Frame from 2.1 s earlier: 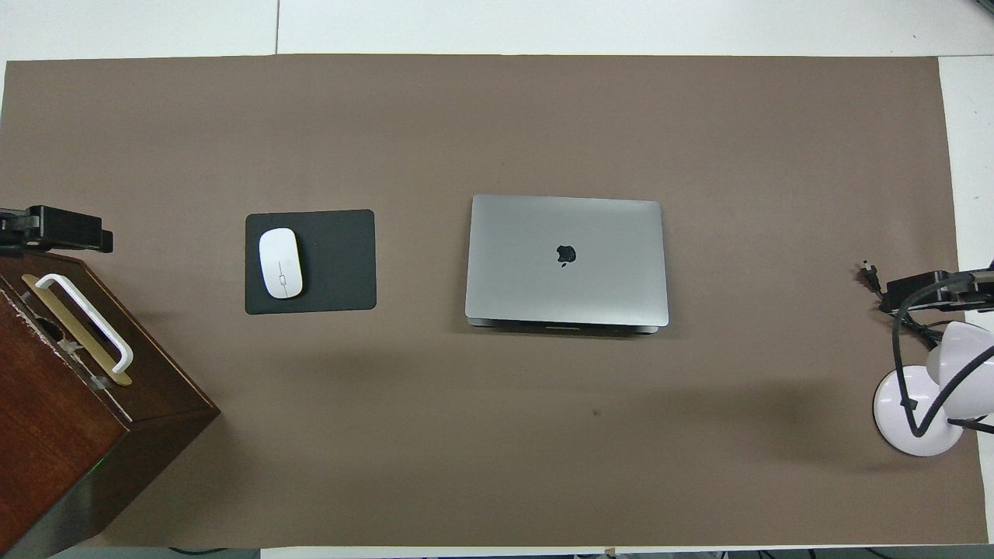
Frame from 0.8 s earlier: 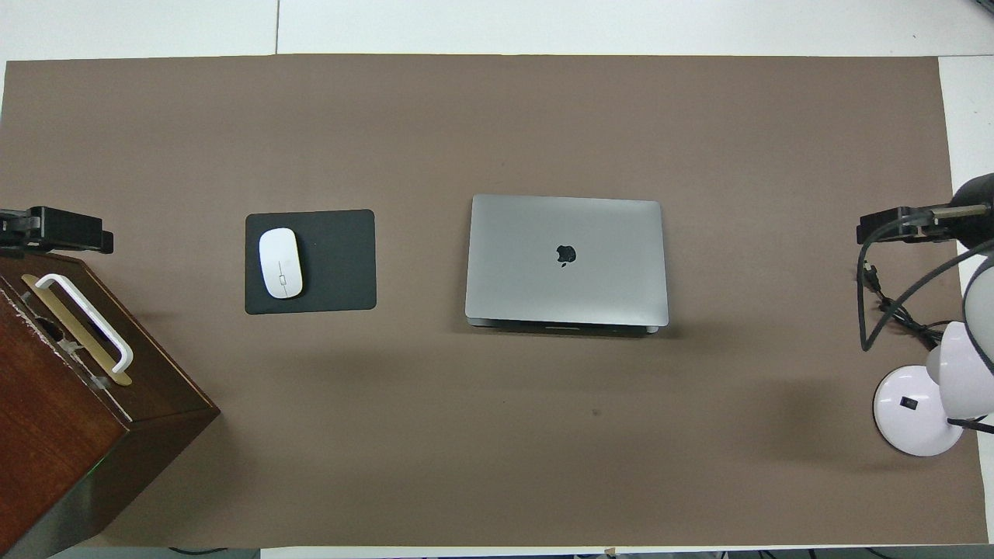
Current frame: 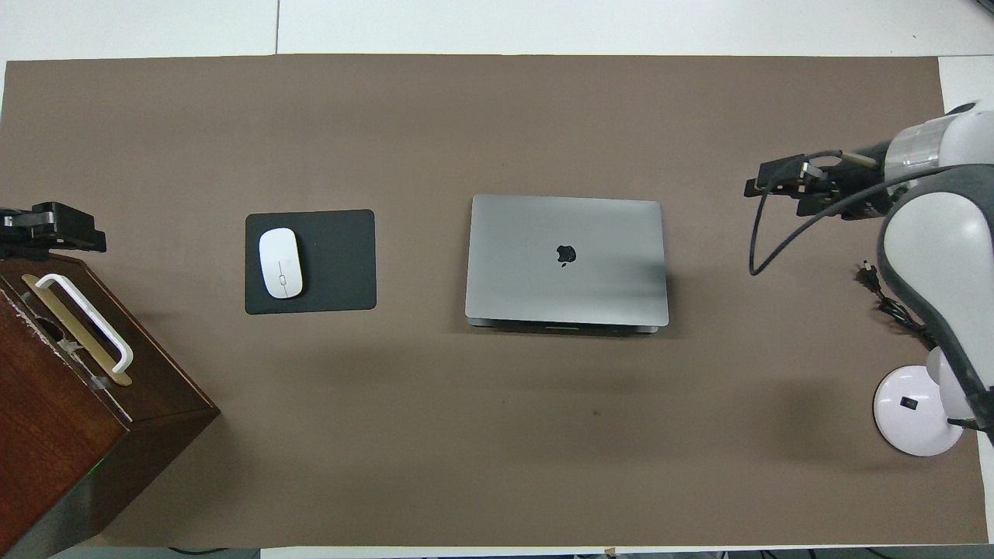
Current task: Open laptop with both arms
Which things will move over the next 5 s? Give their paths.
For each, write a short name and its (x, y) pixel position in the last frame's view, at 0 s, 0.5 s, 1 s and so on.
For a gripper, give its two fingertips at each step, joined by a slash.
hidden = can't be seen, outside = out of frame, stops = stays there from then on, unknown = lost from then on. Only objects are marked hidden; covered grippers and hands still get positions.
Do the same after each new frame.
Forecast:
robot's left gripper: (98, 241)/(35, 251) (70, 245)/(69, 245) (85, 220)/(84, 220) (168, 226)/(167, 226) (248, 231)/(248, 231) (324, 262)/(323, 261) (383, 286)/(382, 285) (416, 308)/(416, 308) (447, 322)/(447, 322) (460, 315)/(459, 315) (467, 308)/(467, 308)
robot's right gripper: (798, 206)/(748, 188) (727, 217)/(688, 184) (688, 254)/(655, 220) (653, 315)/(618, 287) (664, 346)/(640, 313) (640, 362)/(630, 319) (620, 380)/(614, 335) (600, 397)/(591, 354) (595, 393)/(584, 349) stops

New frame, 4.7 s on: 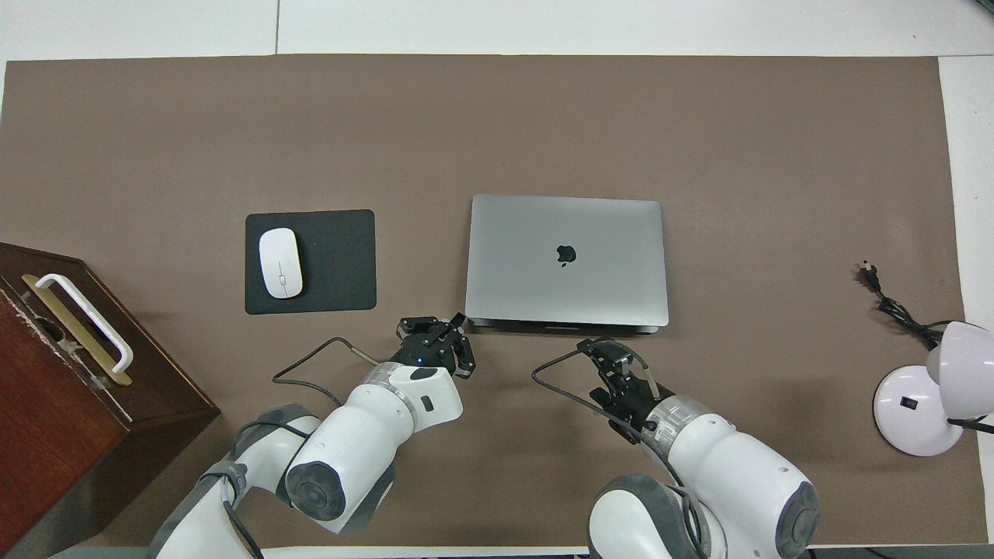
robot's right gripper: (595, 391)/(582, 344) (596, 391)/(582, 345) (596, 386)/(583, 339) (604, 364)/(591, 317) (603, 354)/(591, 307) (610, 346)/(598, 299) (609, 344)/(596, 297) (613, 321)/(601, 274) (605, 309)/(594, 262) (602, 294)/(591, 246) (603, 253)/(591, 204)

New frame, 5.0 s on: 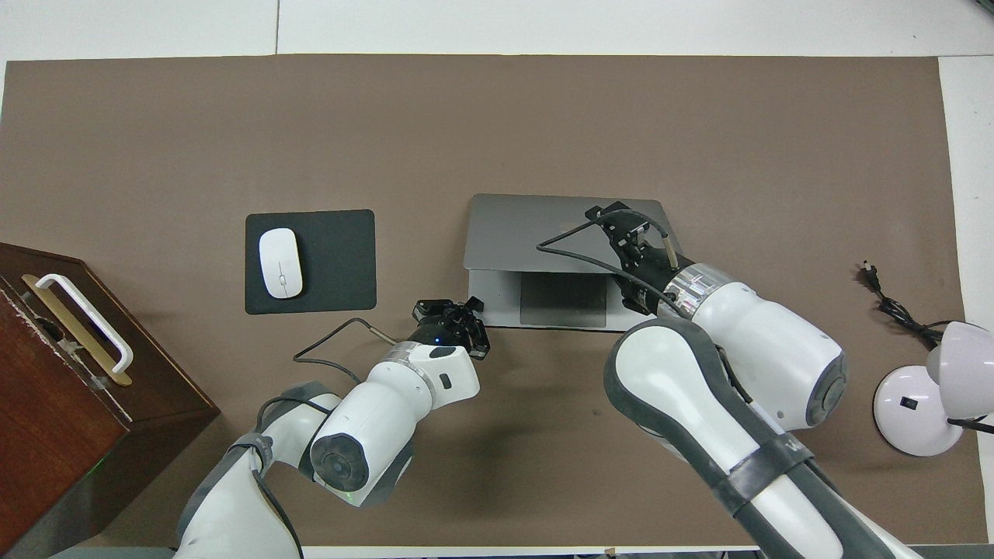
silver laptop: (567, 262) (567, 262) (567, 260) (570, 246) (570, 239) (571, 229) (572, 220) stops
robot's left gripper: (474, 299)/(474, 299) (474, 299)/(474, 299) (474, 299)/(474, 299) (474, 299)/(474, 299) (474, 299)/(474, 299) (474, 299)/(474, 299) (474, 299)/(474, 299) (468, 292)/(468, 292) (467, 281)/(467, 280) (452, 264)/(452, 264) (425, 245)/(408, 241)
robot's right gripper: (603, 255)/(591, 206) (600, 229)/(589, 177) (599, 200)/(591, 146) (604, 174)/(599, 116) (594, 149)/(586, 92) (587, 133)/(578, 78) (552, 160)/(545, 100) (486, 237)/(487, 167) (556, 160)/(551, 87) (621, 205)/(580, 163) (734, 306)/(668, 292)

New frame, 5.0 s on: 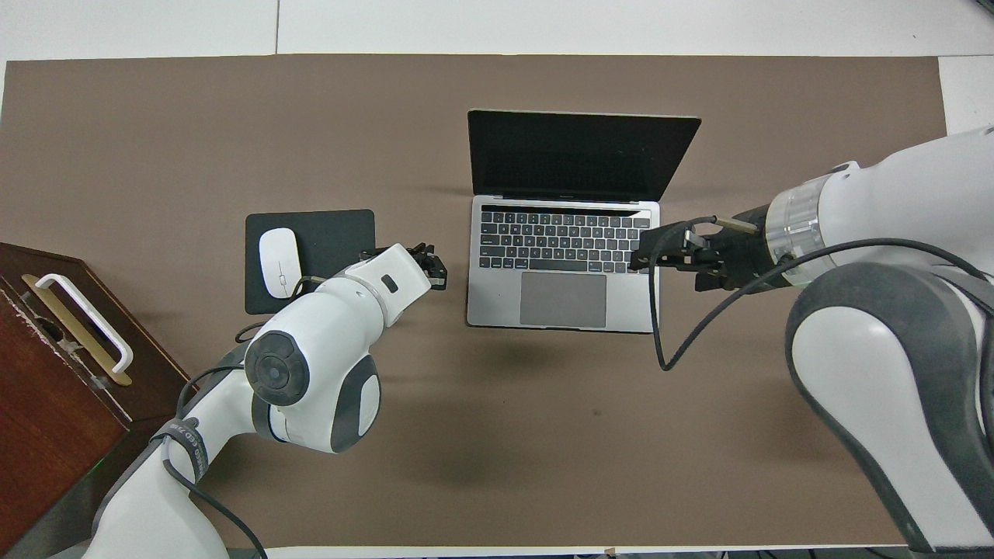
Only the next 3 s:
robot's left gripper: (423, 244)/(404, 241) (388, 235)/(333, 231) (311, 208)/(258, 214) (210, 187)/(150, 197) (134, 223)/(56, 226) (97, 241)/(10, 244) (112, 250)/(27, 253)
robot's right gripper: (743, 310)/(676, 297) (929, 298)/(848, 286) outside/(906, 235) (992, 271)/(902, 266) outside/(905, 273) outside/(906, 286) outside/(915, 286)

